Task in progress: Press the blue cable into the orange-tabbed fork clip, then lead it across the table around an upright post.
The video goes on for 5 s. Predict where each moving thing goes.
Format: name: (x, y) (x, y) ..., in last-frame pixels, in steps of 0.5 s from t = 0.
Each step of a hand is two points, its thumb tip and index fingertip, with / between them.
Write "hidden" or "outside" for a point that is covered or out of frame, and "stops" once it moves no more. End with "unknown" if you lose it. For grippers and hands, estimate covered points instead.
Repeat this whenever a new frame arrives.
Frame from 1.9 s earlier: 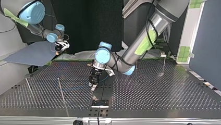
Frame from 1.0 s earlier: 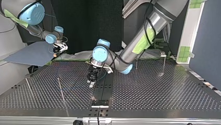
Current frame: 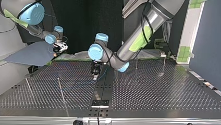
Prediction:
blue cable: (83, 83) (83, 83) (83, 83) (83, 83) (83, 83) (83, 83) (83, 83) (83, 82) (83, 82) (83, 82) (86, 68)
human hand: outside outside outside outside outside outside outside outside outside (54, 79)/(59, 91) (51, 76)/(55, 84)

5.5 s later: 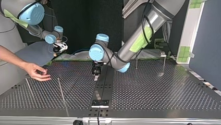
blue cable: (90, 50) (93, 47) (95, 47) (95, 47) (95, 48) (95, 47) (95, 48) (97, 47) (99, 46) stops
human hand: (46, 72)/(50, 76) (21, 47)/(25, 50) outside outside outside outside outside outside outside outside outside
robot's left gripper: (95, 78) (95, 78) (95, 78) (95, 78) (95, 78) (95, 78) (95, 78) (96, 77) (100, 72) stops
robot's right gripper: (57, 54) (57, 54) (57, 54) (57, 54) (57, 54) (57, 54) (57, 54) (57, 54) (65, 52) stops

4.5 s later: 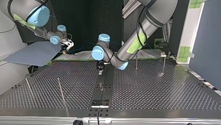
blue cable: (100, 46) (100, 46) (100, 46) (100, 46) (100, 46) (99, 46) (97, 46) (96, 47) (95, 49) (95, 50) (96, 51)
robot's left gripper: (100, 72) (100, 72) (100, 72) (100, 72) (100, 72) (90, 71) (88, 74) (86, 74) (81, 71) (78, 71) (72, 78)
robot's right gripper: (66, 52) (66, 52) (66, 52) (66, 52) (66, 52) (61, 49) (58, 52) (58, 52) (53, 58) (55, 59) (57, 59)

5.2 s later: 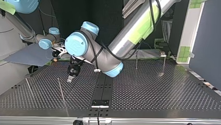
robot's left gripper: (71, 78) (74, 76) (73, 87) (75, 87) (77, 86) (78, 84) (78, 83) (76, 83) (72, 81) (80, 84) (76, 84)

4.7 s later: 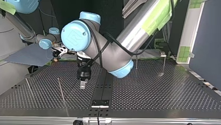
blue cable: (97, 51) (96, 52) (94, 53) (93, 54) (90, 56) (88, 58) (87, 59) (86, 59) (86, 60) (86, 60) (86, 62)
robot's left gripper: (83, 84) (70, 79) (66, 71) (67, 71) (68, 71) (71, 70) (65, 67) (65, 67) (63, 67) (65, 68) (65, 74)
robot's right gripper: (57, 59) (56, 61) (54, 66) (50, 66) (47, 66) (38, 70) (35, 72) (36, 74) stops

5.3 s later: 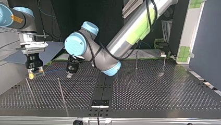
blue cable: (86, 63) (86, 65) (84, 71) (82, 78) (80, 85) (80, 84) (81, 84) (82, 82) (83, 81) stops
robot's left gripper: (69, 75) (72, 76) (71, 81) (73, 93) (76, 100) (80, 96) (78, 92) (81, 89) (80, 87) (85, 89) (85, 89)
robot's right gripper: (36, 75) (36, 75) (31, 80) (29, 87) (31, 88) (36, 85) (41, 82) (46, 78) (55, 72) (61, 68) (63, 65)

